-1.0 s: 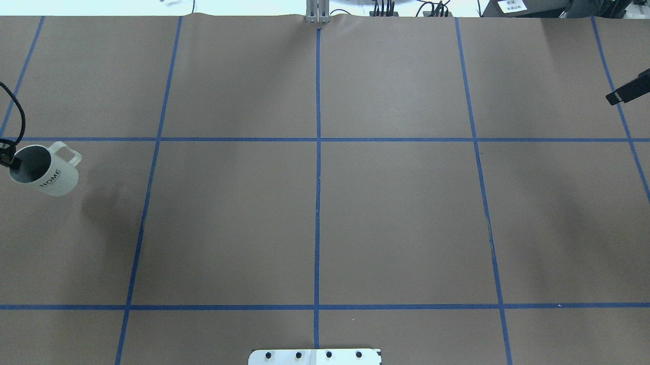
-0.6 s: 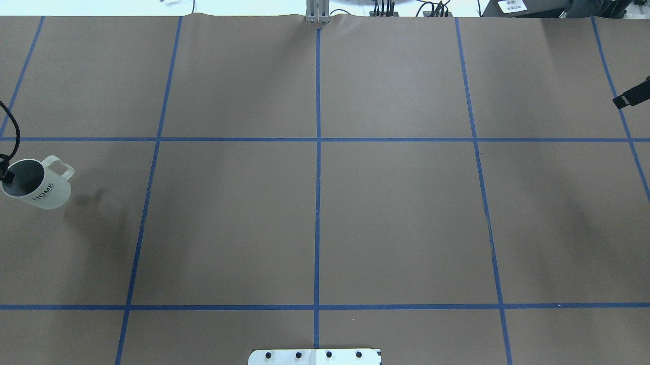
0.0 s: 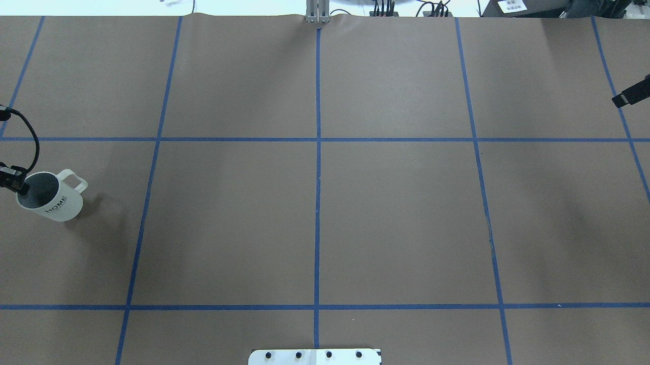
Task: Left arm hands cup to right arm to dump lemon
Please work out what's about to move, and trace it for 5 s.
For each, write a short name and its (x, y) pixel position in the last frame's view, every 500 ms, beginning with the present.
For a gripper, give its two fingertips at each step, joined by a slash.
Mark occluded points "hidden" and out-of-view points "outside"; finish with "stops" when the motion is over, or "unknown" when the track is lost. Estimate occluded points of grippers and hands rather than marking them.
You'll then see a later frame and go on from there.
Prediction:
robot's left gripper: (23, 190)/(25, 190) (22, 192)/(28, 192) (15, 188)/(36, 192) outside/(33, 187) outside/(19, 173) outside/(1, 166) outside outside outside outside outside
robot's right gripper: (617, 102)/outside (616, 101)/outside (616, 99)/outside (633, 97)/outside (638, 94)/outside (649, 107)/outside outside outside stops

